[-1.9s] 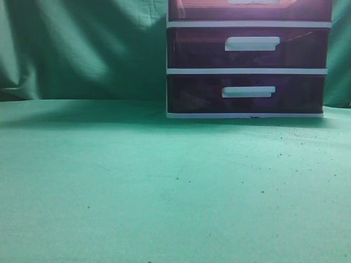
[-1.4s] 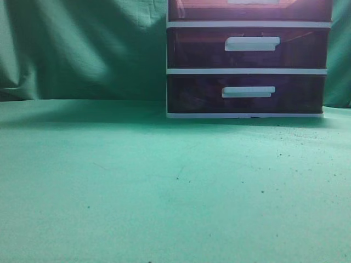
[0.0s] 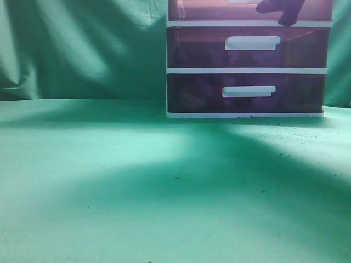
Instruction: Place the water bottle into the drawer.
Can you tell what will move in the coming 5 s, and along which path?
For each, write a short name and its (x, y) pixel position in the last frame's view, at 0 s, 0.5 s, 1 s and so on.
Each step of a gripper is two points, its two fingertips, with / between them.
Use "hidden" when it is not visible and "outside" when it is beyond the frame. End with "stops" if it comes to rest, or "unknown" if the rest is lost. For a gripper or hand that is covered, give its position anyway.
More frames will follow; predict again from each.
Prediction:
translucent purple drawer with white handle: (250, 9) (253, 8) (256, 7) stops
clear plastic water bottle: hidden hidden hidden hidden hidden hidden (197, 3) (202, 4) (204, 4) (234, 4) (264, 4)

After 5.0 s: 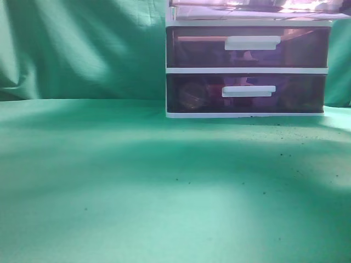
translucent purple drawer with white handle: (259, 7) (256, 7) (250, 9) stops
clear plastic water bottle: (264, 4) (257, 5) (242, 9) stops
black gripper: outside outside (254, 1)/(281, 20) (248, 6)/(274, 20) (249, 4)/(277, 13) outside outside outside outside outside outside

